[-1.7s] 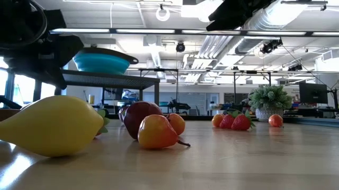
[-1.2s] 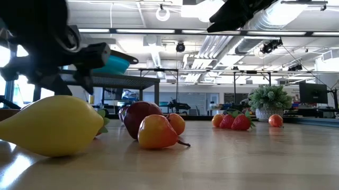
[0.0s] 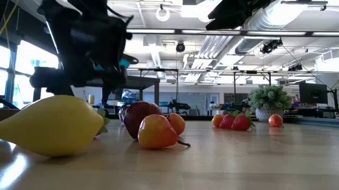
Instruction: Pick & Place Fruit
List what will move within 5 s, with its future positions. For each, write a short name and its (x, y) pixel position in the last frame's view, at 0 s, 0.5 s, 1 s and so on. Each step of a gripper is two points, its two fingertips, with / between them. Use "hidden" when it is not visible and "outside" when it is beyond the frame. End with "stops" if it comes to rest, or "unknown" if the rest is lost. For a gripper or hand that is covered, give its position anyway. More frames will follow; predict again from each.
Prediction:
small red-orange cherry: hidden hidden hidden hidden hidden hidden (103, 117) (116, 107) (130, 71) (140, 26) (134, 22)
robot's left gripper: (77, 104)/(105, 103) (78, 110)/(106, 110) (81, 109)/(106, 109) (86, 109)/(101, 109) (88, 110)/(99, 110) (95, 110)/(98, 110) (98, 111)/(98, 111) (117, 97)/(118, 97) (131, 62)/(132, 62) (141, 19)/(142, 19) (134, 12)/(135, 12)

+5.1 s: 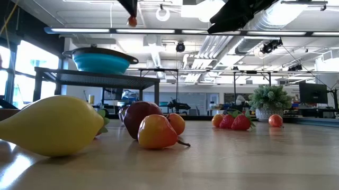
small red-orange cherry: (132, 22) (120, 41) hidden hidden hidden hidden hidden hidden hidden hidden hidden
robot's left gripper: (132, 18)/(133, 18) (121, 38)/(121, 38) (110, 53)/(110, 53) (109, 53)/(112, 54) (113, 55)/(113, 55) (146, 54)/(147, 54) (173, 39)/(173, 39) (170, 41)/(171, 41) (174, 33)/(175, 33) (179, 31)/(179, 31) (180, 30)/(181, 30)

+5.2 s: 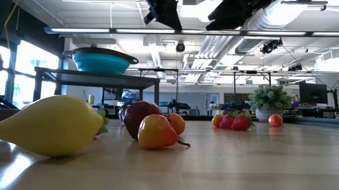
robot's left gripper: (179, 31)/(179, 31) (171, 36)/(172, 35) (134, 8)/(134, 8) (99, 22)/(98, 21) outside (63, 30)/(62, 29) (64, 23)/(64, 23) stops
robot's right gripper: (208, 18)/(207, 28) (209, 19)/(207, 30) (207, 16)/(206, 28) outside/(199, 8) outside/(199, 7) (187, 13)/(191, 30) (188, 9)/(191, 29) (187, 13)/(193, 33) (185, 9)/(191, 29) (185, 9)/(196, 28) (201, 58)/(219, 70)

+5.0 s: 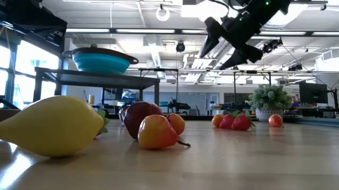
small red-orange cherry: hidden hidden hidden hidden hidden hidden hidden hidden hidden (186, 88) (174, 59)
robot's left gripper: (65, 23)/(64, 23) (65, 23)/(64, 23) (65, 23)/(64, 23) (65, 23)/(64, 23) (65, 23)/(64, 23) (65, 23)/(64, 23) (65, 23)/(64, 23) (65, 23)/(64, 23) (65, 23)/(64, 23) (66, 21)/(65, 20) (76, 12)/(76, 12)
robot's right gripper: (201, 58)/(219, 70) (200, 95)/(219, 102) (205, 106)/(223, 111) (208, 115)/(227, 118) (211, 119)/(227, 122) (213, 120)/(228, 122) (215, 120)/(226, 122) (217, 121)/(224, 122) (214, 119)/(222, 120) (192, 103)/(197, 106) (168, 52)/(172, 57)

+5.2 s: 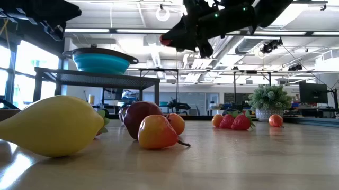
small red-orange cherry: (165, 40) (161, 7) (160, 6) (159, 6) (159, 9) (159, 8) (159, 7) (159, 6) (146, 10) (133, 13) hidden
robot's left gripper: (81, 11)/(79, 8) (96, 18)/(92, 2) (120, 13)/outside (150, 18)/(150, 2) (160, 19)/(161, 3) (160, 17)/(161, 8) (160, 16)/(160, 15) (160, 15)/(160, 15) (157, 9)/(157, 9) (133, 17)/(133, 17) (111, 36)/(111, 36)
robot's right gripper: (163, 37)/(166, 42) (160, 4)/(162, 9) (159, 1)/(162, 5) (159, 4)/(161, 8) (159, 8)/(161, 11) (159, 8)/(161, 12) (159, 8)/(161, 12) (158, 7)/(161, 12) (170, 5)/(178, 13) (177, 21)/(188, 27) (180, 33)/(190, 37)

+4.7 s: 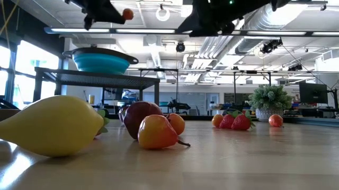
robot's left gripper: (125, 23)/(125, 23) (106, 42)/(106, 42) (106, 61)/(106, 61) (107, 65)/(109, 65) (114, 50)/(116, 49) (118, 46)/(118, 46) (118, 34)/(118, 34) (105, 19)/(105, 19) (95, 17)/(95, 17) (94, 24)/(94, 24) (94, 25)/(93, 24)
robot's right gripper: (179, 30)/(190, 34) (180, 33)/(190, 37) (180, 33)/(190, 38) (180, 34)/(190, 38) (180, 36)/(190, 39) (180, 36)/(190, 39) (181, 38)/(191, 42) (181, 38)/(191, 42) (183, 42)/(195, 49) (207, 50)/(223, 55) (247, 84)/(269, 85)

